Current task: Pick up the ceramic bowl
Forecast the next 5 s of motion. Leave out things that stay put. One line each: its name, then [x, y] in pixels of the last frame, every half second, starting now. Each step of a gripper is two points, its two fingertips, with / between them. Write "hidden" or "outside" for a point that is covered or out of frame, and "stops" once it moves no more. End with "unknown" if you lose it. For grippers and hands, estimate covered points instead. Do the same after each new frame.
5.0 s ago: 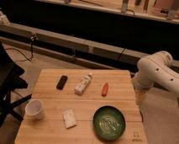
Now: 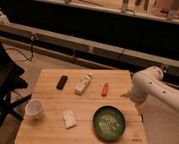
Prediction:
robot's right gripper: [138, 115]/[122, 99] [137, 116]/[120, 101] [136, 117]/[119, 103] [135, 118]/[117, 105] [134, 117]/[115, 106] [130, 119]/[110, 114] [130, 120]/[110, 115] [130, 122]/[110, 117] stops

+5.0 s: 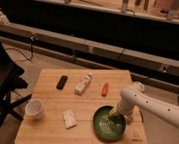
green ceramic bowl: [109, 123] [109, 122] [109, 121] [109, 121] [109, 120] [109, 119] [109, 119] stops
robot's right gripper: [129, 123]/[110, 117] [130, 123]/[110, 118] [128, 123]/[112, 118] [125, 122]/[115, 119] [123, 121]/[118, 119] stops

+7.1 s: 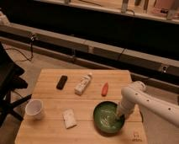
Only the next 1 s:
green ceramic bowl: [109, 117] [107, 114] [106, 111]
robot's right gripper: [123, 121]/[118, 119] [123, 117]/[118, 116] [124, 114]/[118, 112]

